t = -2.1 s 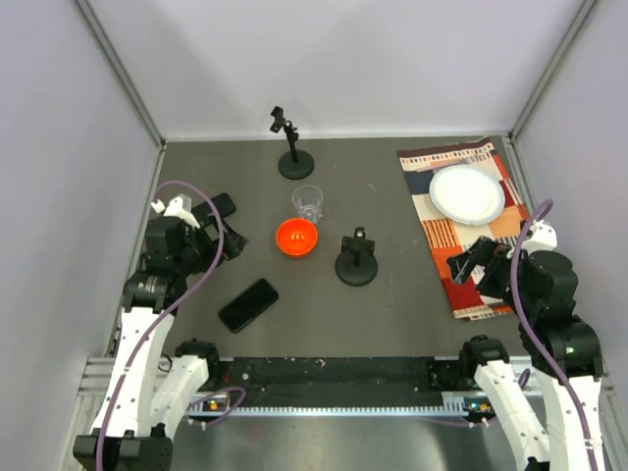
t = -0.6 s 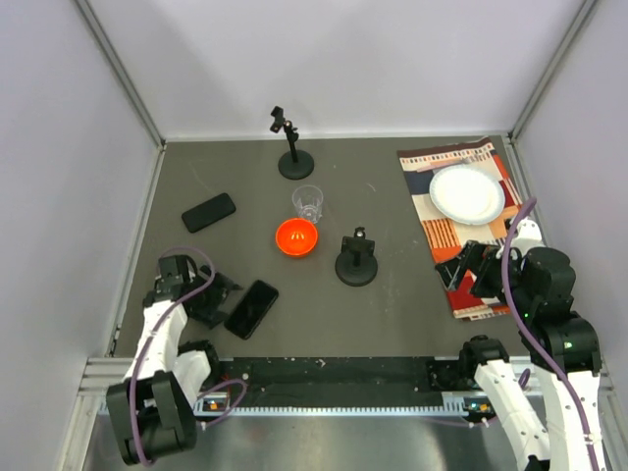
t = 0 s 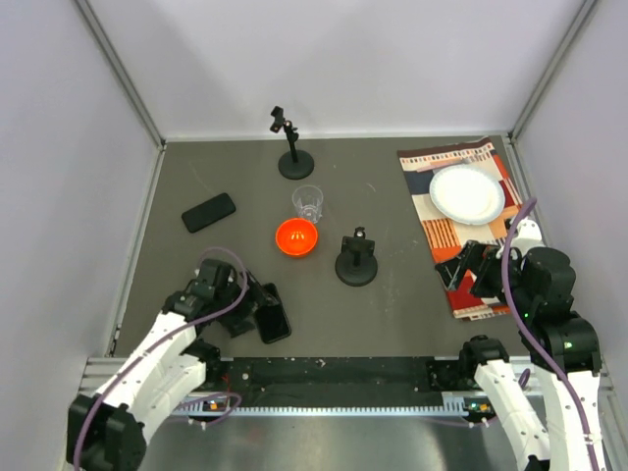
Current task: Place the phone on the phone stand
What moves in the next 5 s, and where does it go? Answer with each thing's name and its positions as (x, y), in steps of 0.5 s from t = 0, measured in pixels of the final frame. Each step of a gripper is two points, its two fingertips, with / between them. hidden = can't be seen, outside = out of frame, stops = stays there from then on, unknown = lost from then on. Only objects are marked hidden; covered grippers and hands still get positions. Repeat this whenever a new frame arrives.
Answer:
black smartphone: (270, 313) (270, 313) (270, 313) (270, 313) (269, 314) (267, 311) (263, 299) (267, 287) (275, 272) (278, 266) (289, 270)
robot's left gripper: (254, 325)/(275, 302) (244, 297)/(278, 290) (248, 306)/(281, 302) (251, 319)/(281, 307) (253, 318)/(279, 307) (253, 317)/(279, 307) (247, 300)/(273, 291) (254, 290)/(279, 284) (268, 267)/(292, 269) (270, 262)/(292, 269) (269, 263)/(291, 271)
robot's right gripper: (438, 264)/(471, 266) (437, 265)/(470, 266) (436, 266)/(469, 266) (436, 266)/(469, 266) (436, 266)/(469, 267) (435, 267)/(467, 267) (422, 268)/(448, 264) (392, 270)/(410, 261) (332, 242)/(352, 234) (283, 243)/(301, 236) (279, 248)/(279, 247)

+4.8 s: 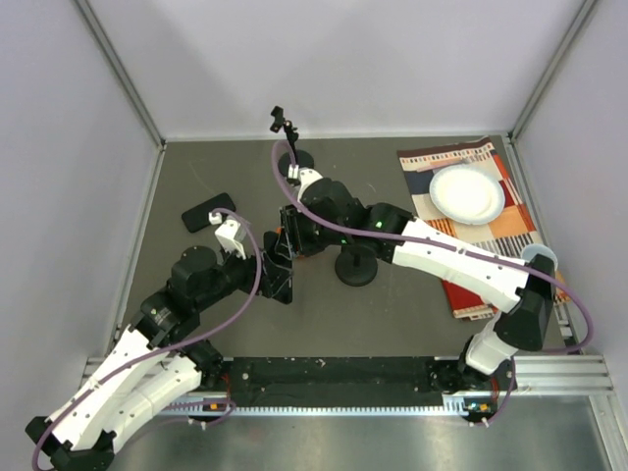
black smartphone: (278, 268) (308, 273) (331, 282) (338, 284) (334, 283) (330, 291) (331, 292) (358, 275) (425, 252) (444, 255) (435, 260)
robot's left gripper: (269, 262)/(291, 270) (273, 269)/(293, 279) (309, 275)/(313, 295) (335, 292)/(334, 308) (330, 303)/(330, 305) (323, 311)/(323, 313) (325, 312)/(325, 315) (324, 308)/(324, 312) (319, 260)/(329, 270) (338, 250)/(346, 254) (345, 244)/(350, 246)
robot's right gripper: (278, 250)/(290, 245) (288, 254)/(289, 253) (350, 265)/(350, 264) (349, 266)/(349, 264) (342, 270)/(346, 250) (336, 284)/(337, 269) (337, 285)/(337, 276) (337, 277)/(337, 276) (431, 246)/(432, 245) (454, 248)/(456, 247) (446, 253)/(448, 252)

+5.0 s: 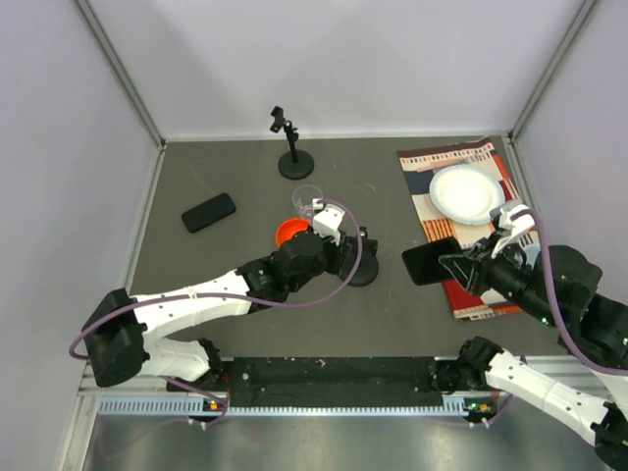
black smartphone: (434, 261) (423, 266) (407, 275) (369, 305) (345, 299) (341, 290) (340, 286) (341, 279) (345, 271) (346, 265) (342, 261)
black phone stand with wide clamp: (358, 259) (359, 260) (360, 263) (362, 278) (362, 286) (362, 288) (360, 288) (360, 288) (357, 286) (352, 282) (348, 280)
robot's left gripper: (345, 243)/(350, 246) (342, 241)/(351, 246) (349, 249)/(349, 249) (351, 265)/(351, 265) (349, 268)/(349, 268) (349, 269)/(349, 269) (348, 269)/(348, 269) (346, 268)/(346, 268) (342, 263)/(342, 263) (334, 255)/(334, 255) (328, 257)/(328, 257)
robot's right gripper: (443, 254)/(445, 253) (435, 257)/(436, 256) (414, 268)/(415, 267) (374, 302)/(373, 300) (338, 299)/(337, 297) (340, 289)/(339, 287) (338, 287)/(338, 285) (342, 282)/(341, 280) (352, 272)/(353, 271) (358, 260)/(359, 259) (354, 258)/(355, 257)

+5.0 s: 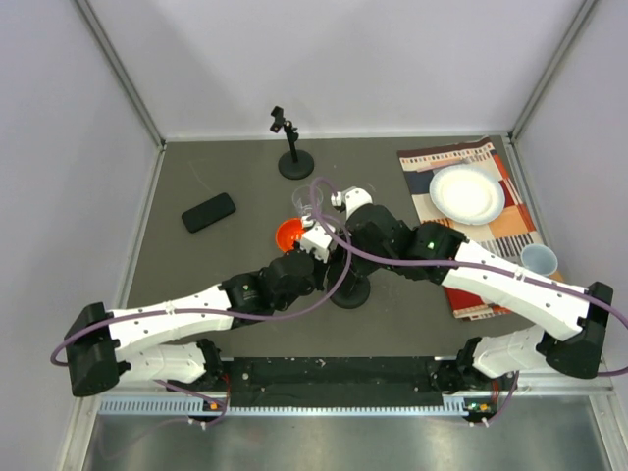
black smartphone: (342, 261) (340, 261) (339, 262) (339, 262) (338, 263) (337, 265) (336, 267) (346, 260) (359, 252) stops
black phone stand with wide clamp: (348, 280) (345, 282) (344, 282) (342, 282) (340, 283) (339, 283) (337, 284) (348, 275) (361, 267) stops
robot's left gripper: (328, 257)/(328, 257) (323, 257)/(323, 257) (322, 260)/(322, 260) (320, 262)/(320, 262) (319, 266)/(319, 266) (310, 271)/(310, 271) (312, 267)/(312, 267) (303, 269)/(314, 273) (301, 266)/(321, 278) (325, 248)/(342, 264) (331, 244)/(345, 260)
robot's right gripper: (353, 258)/(355, 257) (349, 254)/(350, 253) (347, 257)/(348, 256) (346, 257)/(347, 256) (344, 259)/(345, 258) (337, 264)/(338, 262) (338, 261)/(339, 259) (349, 255)/(350, 254) (362, 246)/(363, 245) (374, 261)/(381, 255) (375, 263)/(385, 255)

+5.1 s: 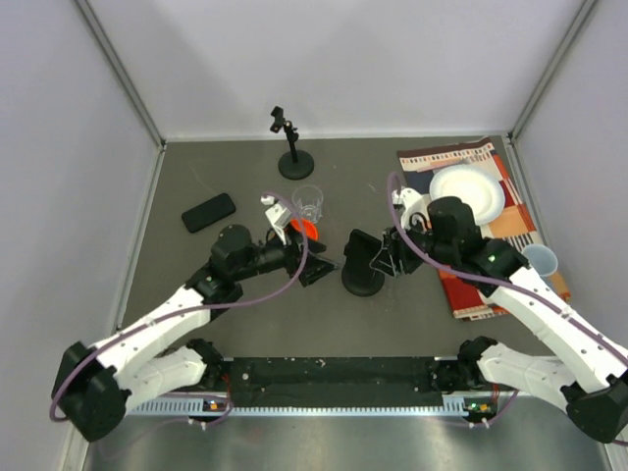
black smartphone: (363, 255) (361, 255) (358, 252) (380, 224) (380, 192) (376, 172) (378, 174) stops
black phone stand with wide clamp: (363, 269) (363, 270) (362, 269) (381, 248) (376, 217) (373, 195) stops
robot's left gripper: (326, 248)/(339, 264) (304, 264)/(315, 285) (299, 274)/(308, 296) (299, 274)/(307, 298) (303, 274)/(312, 296) (306, 269)/(317, 289) (304, 263)/(316, 282) (296, 251)/(312, 270) (263, 190)/(288, 190) (263, 144)/(283, 134) (267, 131)/(283, 118)
robot's right gripper: (373, 262)/(382, 254) (366, 247)/(369, 244) (366, 241)/(366, 240) (384, 209)/(385, 209) (383, 168)/(384, 168) (379, 155)/(379, 155) (379, 162)/(380, 161) (379, 159)/(392, 144) (402, 165)/(434, 165) (410, 227)/(440, 226) (418, 232)/(448, 229)

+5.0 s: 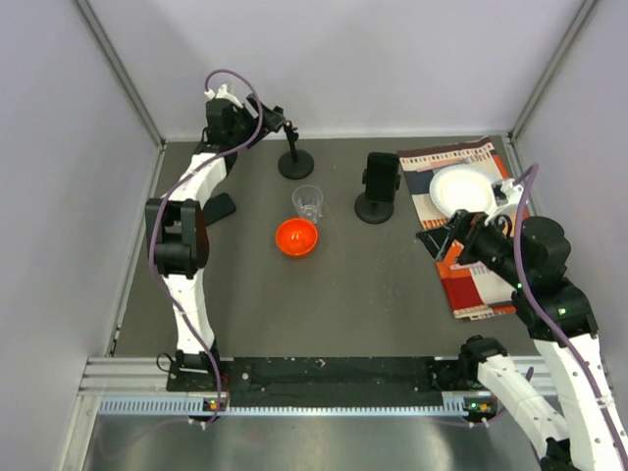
black phone stand with slim arm: (292, 149) (292, 149) (278, 152) (241, 170) (253, 247) (318, 297) (337, 289) (340, 293) stops
robot's left gripper: (267, 131)/(282, 118) (278, 125)/(284, 119) (268, 125)/(276, 119) (229, 142)/(238, 135) (235, 219)/(243, 213) (319, 273)/(329, 272) (334, 264)/(344, 260) (338, 270)/(360, 265) (302, 269)/(324, 270) (309, 254)/(325, 259) (299, 258)/(320, 266)
robot's right gripper: (418, 232)/(448, 229) (418, 230)/(448, 228) (417, 235)/(448, 233) (414, 240)/(443, 238) (413, 246)/(442, 243) (416, 254)/(445, 252) (415, 260)/(444, 259) (410, 267)/(439, 264) (374, 292)/(398, 281) (338, 314)/(356, 303) (342, 290)/(345, 289)

